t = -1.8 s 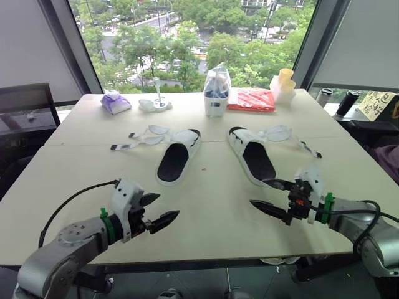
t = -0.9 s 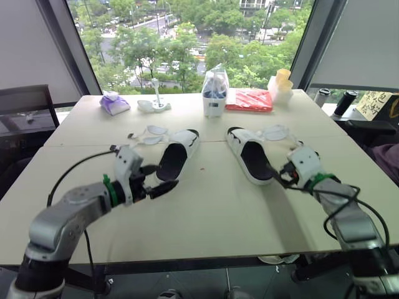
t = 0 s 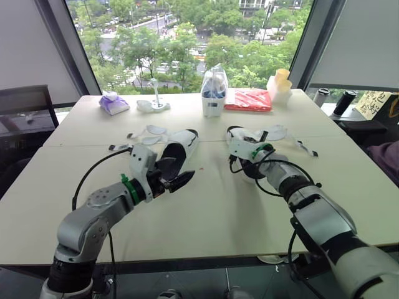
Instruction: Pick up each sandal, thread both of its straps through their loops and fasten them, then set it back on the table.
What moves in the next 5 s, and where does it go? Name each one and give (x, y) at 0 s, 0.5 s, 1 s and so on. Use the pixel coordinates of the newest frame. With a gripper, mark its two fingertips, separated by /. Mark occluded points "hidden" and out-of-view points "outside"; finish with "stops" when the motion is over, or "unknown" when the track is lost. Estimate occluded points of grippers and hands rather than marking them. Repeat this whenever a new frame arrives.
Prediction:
white sandal with straps: (249, 153) (248, 170) (235, 193) (221, 204) (220, 205) (223, 205) (226, 206) (225, 206) (225, 206) (226, 207) (231, 206)
left gripper: (176, 159)/(195, 171) (175, 161)/(193, 176) (177, 164)/(195, 179) (177, 169)/(196, 184) (182, 180)/(197, 193) (191, 194)/(199, 203) (201, 208)/(202, 213) (202, 211)/(202, 215) (201, 211)/(201, 215) (200, 211)/(200, 216) (206, 209)/(206, 214)
right gripper: (244, 136)/(244, 143) (242, 156)/(243, 161) (227, 183)/(229, 185) (213, 193)/(215, 196) (212, 184)/(217, 190) (218, 172)/(225, 183) (224, 159)/(234, 176) (229, 152)/(235, 163) (231, 135)/(233, 139) (214, 183)/(219, 198) (244, 194)/(243, 225)

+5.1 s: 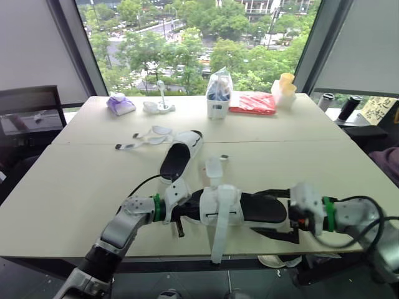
white sandal with straps: (232, 206) (237, 207) (238, 207) (238, 208) (237, 208) (237, 208) (238, 208) (239, 209) stops
right gripper: (252, 194)/(250, 228) (237, 227)/(229, 248) (220, 241)/(216, 245) (230, 209)/(230, 212) (235, 192)/(235, 193) (233, 193)/(234, 195) (231, 198)/(232, 200) (235, 199)/(235, 205) (245, 208)/(241, 220) (245, 230)/(239, 241) (235, 228)/(235, 232)

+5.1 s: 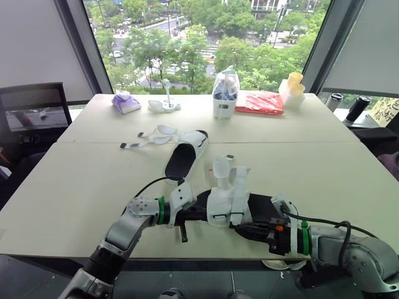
right gripper: (233, 227)/(234, 229) (245, 228)/(236, 239) (234, 223)/(232, 227) (239, 241)/(238, 244) (243, 241)/(241, 243) (239, 208)/(237, 204) (234, 175)/(233, 166) (230, 178)/(228, 173) (226, 180)/(224, 180) (226, 179)/(222, 183) (230, 171)/(222, 178)

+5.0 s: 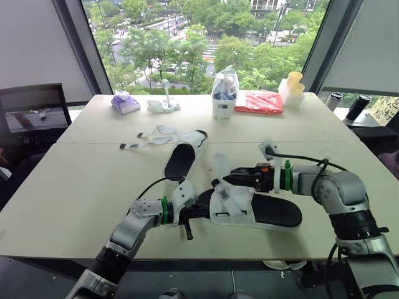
right gripper: (230, 171)/(222, 178) (223, 176)/(217, 187) (219, 180)/(214, 193) (216, 179)/(212, 188) (219, 170)/(219, 172) (234, 159)/(235, 161) (237, 174)/(238, 176) (249, 168)/(233, 174) (217, 162)/(218, 164) (200, 168)/(201, 170) (200, 158)/(200, 160)

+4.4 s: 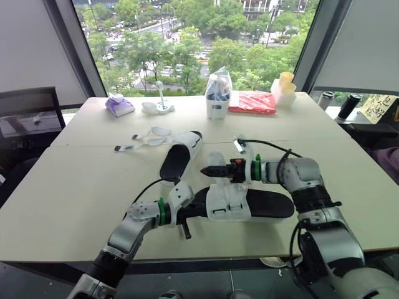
right gripper: (200, 170)/(201, 172) (200, 160)/(201, 162) (199, 150)/(200, 152) (200, 141)/(203, 144) (202, 137)/(206, 143) (202, 142)/(203, 145) (202, 148)/(202, 150) (203, 154)/(202, 156) (204, 158)/(202, 163) (212, 149)/(207, 154) (215, 140)/(213, 143)

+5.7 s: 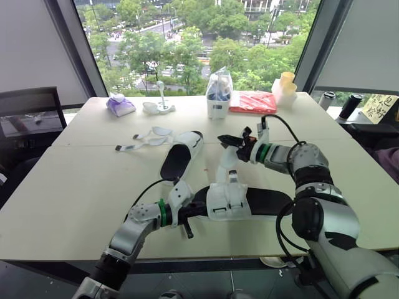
white sandal with straps: (240, 202) (240, 202) (241, 202) (241, 202) (241, 202) (241, 202) (241, 202) (241, 203) (244, 207) (247, 211) (249, 214)
right gripper: (218, 137)/(221, 144) (209, 140)/(210, 141) (210, 143)/(211, 145) (212, 147)/(212, 149) (207, 150)/(209, 152) (202, 153)/(206, 155) (198, 154)/(202, 156) (203, 153)/(204, 157) (224, 154)/(222, 168) (245, 155)/(240, 179) (262, 155)/(255, 188)

